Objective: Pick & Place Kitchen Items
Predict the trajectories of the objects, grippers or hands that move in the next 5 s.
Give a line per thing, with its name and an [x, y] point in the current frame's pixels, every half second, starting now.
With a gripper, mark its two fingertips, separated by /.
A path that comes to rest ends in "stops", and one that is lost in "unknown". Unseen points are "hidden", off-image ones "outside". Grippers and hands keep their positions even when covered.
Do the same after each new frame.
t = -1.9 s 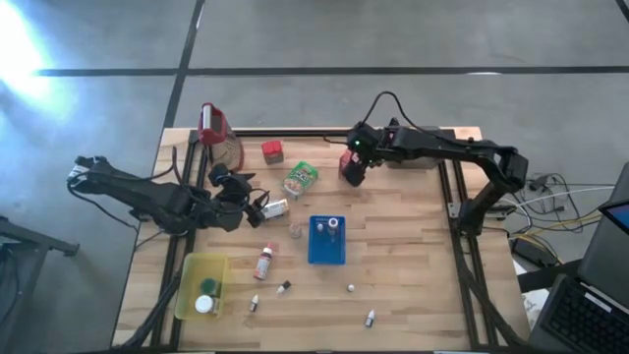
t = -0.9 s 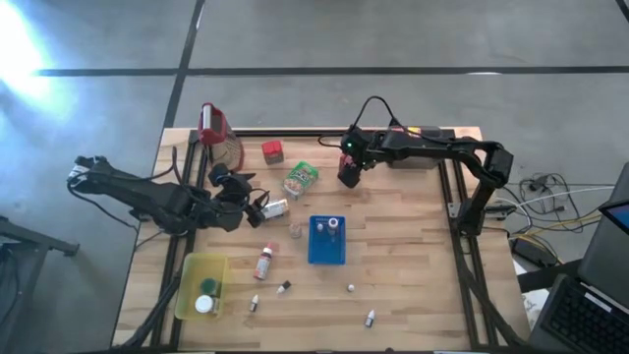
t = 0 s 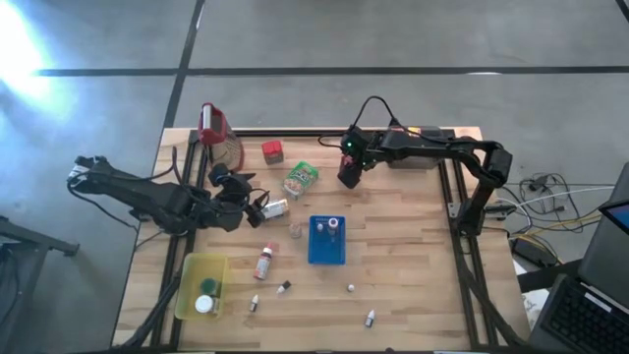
red carton box: [348, 165] [349, 164] [360, 157] [387, 143] [412, 137] [423, 138] [426, 141] [427, 145] stops
robot's right gripper: [348, 170]/[354, 163] [348, 168]/[354, 161] [360, 161]/[367, 154] [391, 142]/[399, 138] [416, 132]/[427, 130] [428, 127]/[440, 126] [431, 134]/[443, 134] [424, 141]/[435, 141] [422, 145]/[433, 145] [421, 145]/[434, 144] [427, 134]/[439, 134]

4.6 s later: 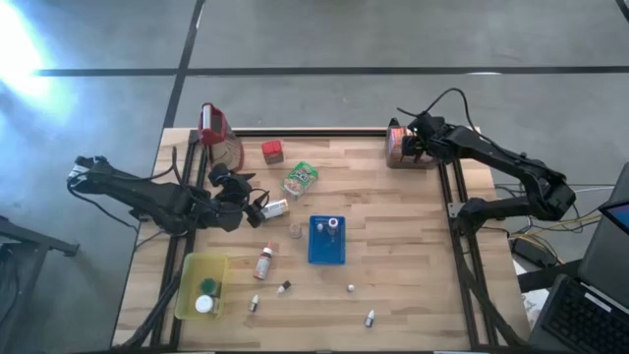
robot's right gripper: [421, 144]/[435, 144] [429, 130]/[440, 130] [422, 122]/[431, 120] [398, 146]/[403, 141] [377, 204]/[380, 195] [368, 254]/[369, 245] [361, 282]/[362, 271] [356, 292]/[357, 284] [353, 296]/[354, 285] stops

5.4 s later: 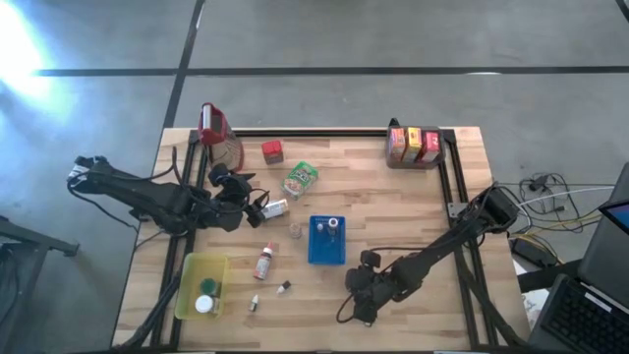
robot's right gripper: [349, 291]/[350, 282] [349, 288]/[350, 284] [349, 288]/[350, 284] [347, 291]/[348, 287] [335, 283]/[336, 279] [325, 256]/[326, 252] [319, 237]/[319, 234] [317, 232]/[316, 228] stops

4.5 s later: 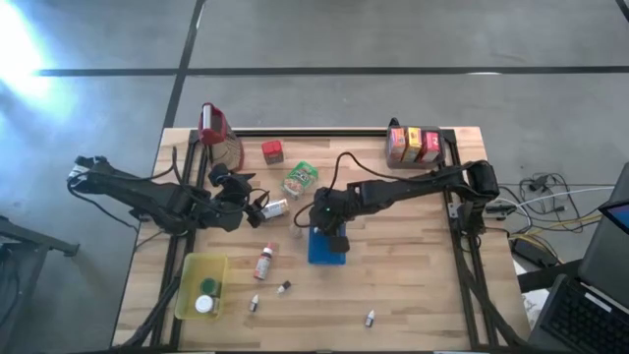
robot's right gripper: [317, 233]/[316, 229] [314, 232]/[314, 229] [319, 233]/[318, 229] [314, 231]/[313, 228] [312, 234]/[312, 230] [313, 235]/[312, 232] [316, 240]/[316, 236] [317, 249]/[317, 245] [320, 255]/[319, 252] stops

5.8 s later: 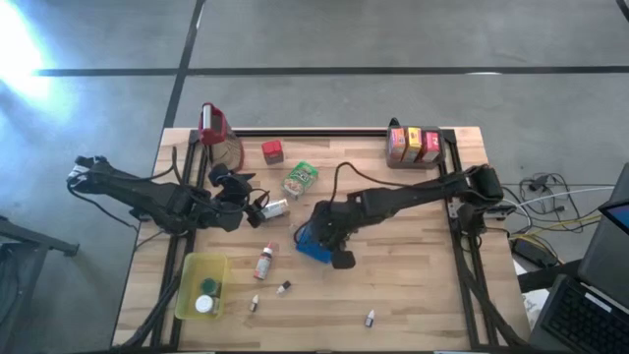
robot's right gripper: [320, 250]/[320, 247] [318, 256]/[318, 256] [313, 262]/[313, 260] [311, 263]/[312, 255] [311, 259]/[312, 252] [327, 261]/[327, 256] [332, 270]/[332, 261] [328, 248]/[330, 237] [335, 229]/[339, 221] [332, 231]/[336, 220] [328, 229]/[332, 218]

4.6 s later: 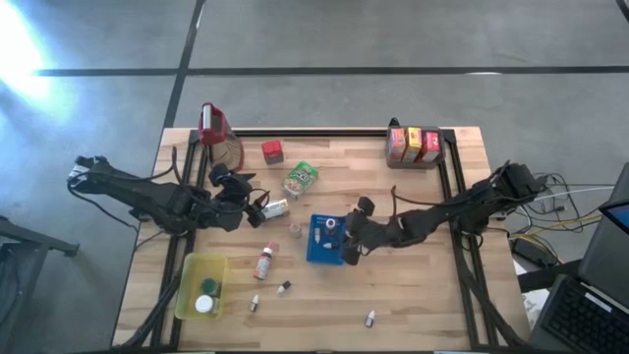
purple bottle with white cap: [330, 227] [330, 227] [330, 226] [329, 225] [329, 222] [332, 210] [334, 198] [336, 191] stops
robot's right gripper: [331, 231]/[335, 219] [328, 228]/[332, 218] [328, 224]/[331, 216] [328, 223]/[331, 216] [327, 224]/[330, 217] [339, 193]/[342, 187] [335, 187]/[338, 182] [333, 189]/[337, 183] [332, 190]/[339, 180] [343, 220]/[345, 207] [339, 241]/[339, 231]

